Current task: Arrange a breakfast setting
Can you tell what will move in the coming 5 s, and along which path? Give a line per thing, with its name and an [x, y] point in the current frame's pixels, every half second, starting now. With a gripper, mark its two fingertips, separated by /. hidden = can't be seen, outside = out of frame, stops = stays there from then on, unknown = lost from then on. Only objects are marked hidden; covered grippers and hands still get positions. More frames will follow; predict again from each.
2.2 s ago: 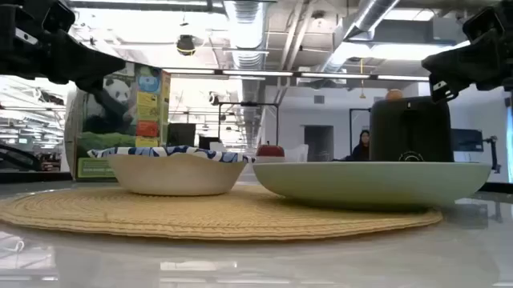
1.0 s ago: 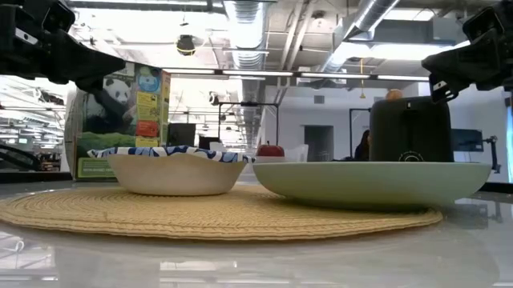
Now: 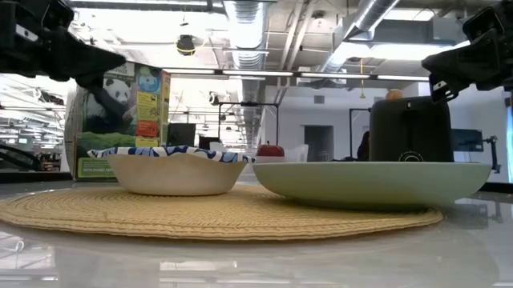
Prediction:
panda cereal box: [122, 119] [122, 119] [122, 119] [122, 119] [122, 119] [122, 119] [122, 119] [125, 118] [133, 116] [142, 114] [143, 115]
robot's left gripper: [123, 58]/[123, 58] [120, 0]/[120, 0] [127, 0]/outside [111, 11]/[122, 5] [131, 52]/[140, 55] [134, 87]/[141, 89] [133, 92]/[136, 94] [137, 94]/[137, 94] [143, 86]/[143, 86] [151, 77]/[151, 77] [155, 64]/[156, 60]
robot's right gripper: [423, 62]/[420, 65] [423, 62]/[420, 65] [422, 63]/[419, 65] [420, 62]/[417, 64] [421, 62]/[418, 64] [421, 62]/[418, 64] [421, 61]/[418, 64] [421, 61]/[418, 63] [420, 62]/[416, 64] [423, 57]/[406, 74] [424, 56]/[406, 75]

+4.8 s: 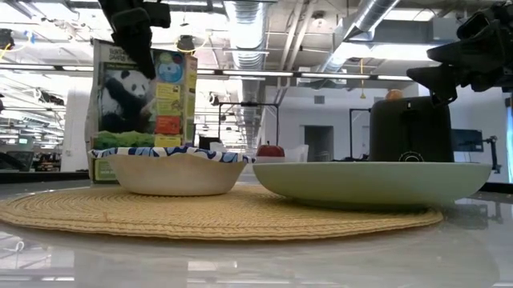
panda cereal box: [143, 114] [143, 116] [143, 117] [143, 117] [143, 117] [147, 118] [161, 118] [175, 115] [182, 104] [182, 88] [185, 66]
red apple: [270, 156] [270, 156] [270, 156] [270, 156] [270, 156] [270, 156] [273, 156] [281, 156] [285, 156] stops
clear plastic bin: [260, 163] [260, 163] [260, 163] [260, 163] [260, 163] [260, 163] [263, 163] [273, 163] [277, 163] stops
robot's left gripper: [152, 78]/[153, 77] [154, 43]/[155, 37] [122, 35]/[127, 29] [85, 24]/[89, 10] [83, 71]/[95, 69] [104, 87]/[115, 91] [128, 101]/[135, 102] [141, 105]/[147, 105] [145, 104]/[146, 105] [142, 94]/[142, 94] [150, 50]/[150, 50]

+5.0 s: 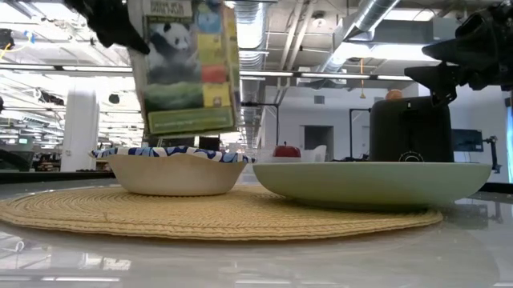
panda cereal box: [185, 66] [214, 40] [240, 38] [256, 36] [270, 29] [275, 18] [275, 16] [274, 12] [287, 13] [302, 17] [323, 24]
robot's left gripper: [150, 50]/[150, 50] [170, 10]/[170, 10] outside outside outside outside outside outside outside outside [196, 4]/outside
robot's right gripper: [420, 53]/[404, 73] [415, 58]/[400, 77] [407, 36]/[390, 58] [400, 37]/[385, 59] [382, 50]/[371, 73] [359, 57]/[354, 74] [312, 26]/[310, 44] outside/[293, 6] outside outside [384, 3]/[371, 18]

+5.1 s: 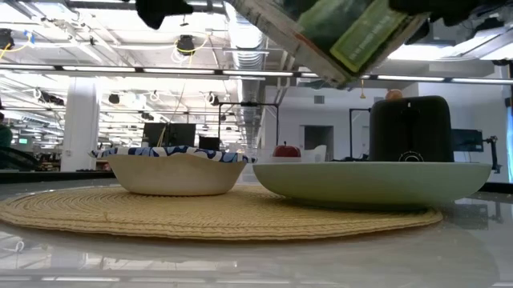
panda cereal box: [327, 26] [317, 35] [310, 43] [308, 49] [306, 56] [306, 60] [305, 63] [303, 58] [304, 54] [303, 57] [307, 56]
robot's left gripper: [192, 13]/outside [171, 46]/[161, 35] [156, 40]/[144, 28] [152, 33]/[141, 18] [154, 34]/[143, 19] [154, 34]/[143, 19] [161, 35]/[151, 21] [162, 35]/[153, 18] stops
robot's right gripper: [390, 3]/[376, 19] [397, 13]/[383, 29] [394, 9]/[379, 25] [393, 10]/[379, 25] [386, 15]/[373, 27] [385, 19]/[372, 30] [382, 19]/[369, 31] [378, 4]/[365, 17] [383, 5]/[370, 18] [382, 4]/[369, 18] [383, 1]/[370, 16]

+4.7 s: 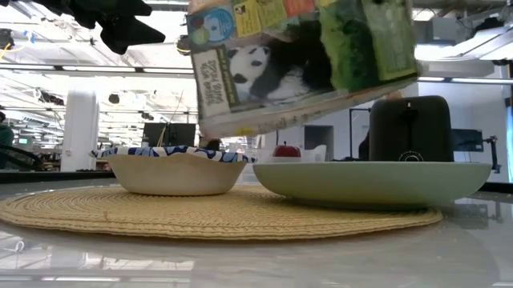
panda cereal box: [301, 56] [311, 56] [308, 59] [298, 59] [297, 47] [297, 51] [298, 54] [298, 58] [299, 57] [303, 59] [303, 61]
robot's right gripper: [379, 7]/[367, 19] [385, 4]/[373, 18] [387, 4]/[375, 18] [369, 7]/[360, 22] outside/[361, 16] [370, 2]/[360, 19] [370, 3]/[360, 19] [368, 6]/[358, 21] [374, 2]/[363, 18] [375, 4]/[364, 20] [373, 10]/[363, 25]

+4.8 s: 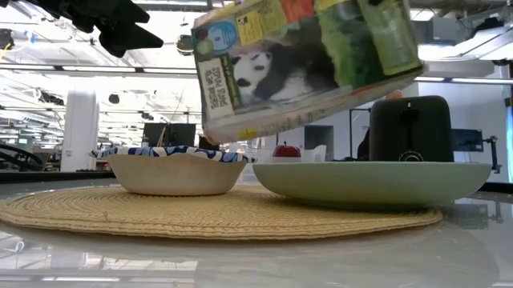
panda cereal box: [305, 62] [301, 61] [297, 60] [294, 60] [292, 65] [297, 58] [299, 65] [300, 67] [304, 65] [303, 67] [304, 61]
robot's left gripper: [162, 43]/[149, 22] [162, 43]/[149, 22] [162, 42]/[149, 21] [162, 43]/[149, 21] [162, 43]/[149, 22] [162, 43]/[149, 21] [162, 43]/[149, 22] [161, 43]/[148, 22] [162, 43]/[148, 22] [162, 44]/[150, 23] [165, 54]/[153, 36]
robot's right gripper: [375, 9]/[365, 24] [375, 11]/[365, 26] [374, 5]/[363, 21] [366, 9]/[356, 24] [364, 11]/[355, 26] [375, 5]/[364, 23] [374, 10]/[363, 26] [369, 17]/[360, 31] [377, 10]/[367, 26] [375, 11]/[365, 26] [380, 7]/[368, 22]

